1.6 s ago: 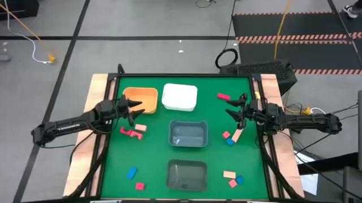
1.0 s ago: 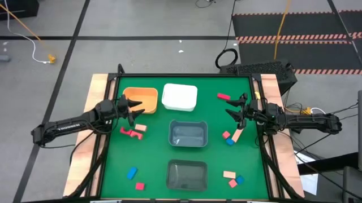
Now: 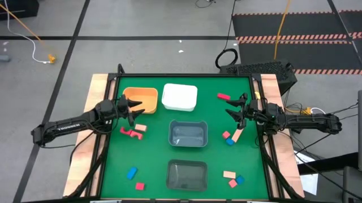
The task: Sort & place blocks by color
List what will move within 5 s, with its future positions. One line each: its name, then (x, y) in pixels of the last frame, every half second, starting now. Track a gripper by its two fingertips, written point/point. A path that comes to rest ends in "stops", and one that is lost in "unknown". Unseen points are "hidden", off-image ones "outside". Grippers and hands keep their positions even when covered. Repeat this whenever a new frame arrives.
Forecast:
robot's left gripper: (143, 103)/(145, 110) (143, 103)/(145, 110) (143, 103)/(145, 110) (143, 103)/(145, 110) (142, 104)/(145, 109) (142, 100)/(143, 104) (142, 99)/(142, 106) (147, 106)/(148, 113) (148, 118)/(148, 124) (146, 113)/(147, 120) (145, 112)/(147, 121)

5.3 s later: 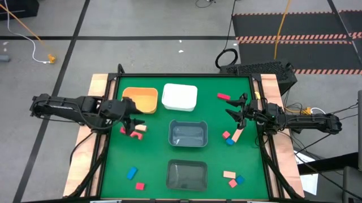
robot's left gripper: (143, 114)/(145, 122) (140, 121)/(140, 131) (142, 122)/(142, 131) (143, 123)/(145, 133) (141, 122)/(145, 131) (142, 123)/(146, 131) (142, 126)/(144, 130) (149, 125)/(152, 129) (155, 110)/(157, 114) (147, 89)/(150, 93) (141, 94)/(145, 96)

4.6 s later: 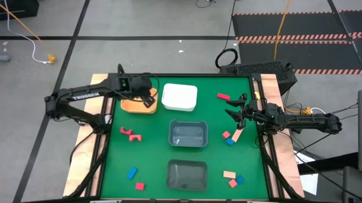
robot's left gripper: (146, 88)/(149, 91) (141, 96)/(145, 98) (140, 100)/(144, 101) (139, 100)/(145, 101) (153, 100)/(156, 104) (158, 127)/(157, 133) (155, 137)/(155, 145) (137, 134)/(139, 141) (134, 129)/(137, 138) (134, 129)/(137, 137) (133, 132)/(136, 140)

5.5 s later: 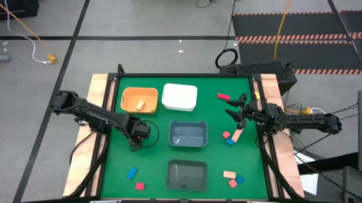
red arch block: hidden hidden hidden hidden (166, 120) (172, 105) (176, 93) (174, 98) (174, 99) hidden (174, 100)
robot's left gripper: (134, 134)/(136, 142) (135, 134)/(137, 142) (136, 137)/(136, 138) (146, 136)/(146, 137) (165, 119)/(166, 121) (176, 94)/(176, 95) (175, 92)/(176, 93) (172, 98)/(173, 99) (172, 98)/(174, 99) (174, 94)/(176, 96) (151, 112)/(152, 114)

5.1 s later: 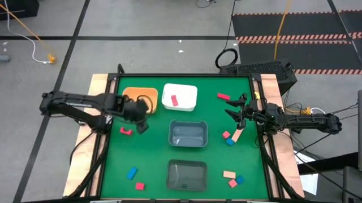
red arch block: (126, 131) hidden hidden hidden hidden hidden hidden hidden (181, 119) (188, 130) (187, 134)
robot's left gripper: (145, 117)/(146, 120) (123, 130)/(124, 133) (123, 135)/(125, 138) (124, 131)/(126, 138) (125, 130)/(127, 137) (131, 134)/(132, 136) (136, 133)/(137, 135) (156, 127)/(157, 129) (185, 121)/(186, 124) (191, 131)/(193, 134) (190, 133)/(192, 136)

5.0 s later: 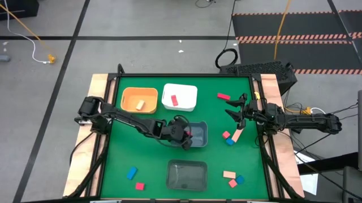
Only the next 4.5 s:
blue rectangular block: (132, 173) (132, 173) (132, 173) (132, 173) hidden hidden hidden hidden hidden (144, 156)
robot's left gripper: (190, 133)/(192, 136) (186, 133)/(189, 136) (184, 131)/(187, 134) (156, 147)/(159, 149) (139, 162)/(142, 165) (131, 171)/(139, 175) (128, 172)/(135, 176) (128, 171)/(136, 175) (132, 173)/(133, 174) (142, 160)/(144, 161)

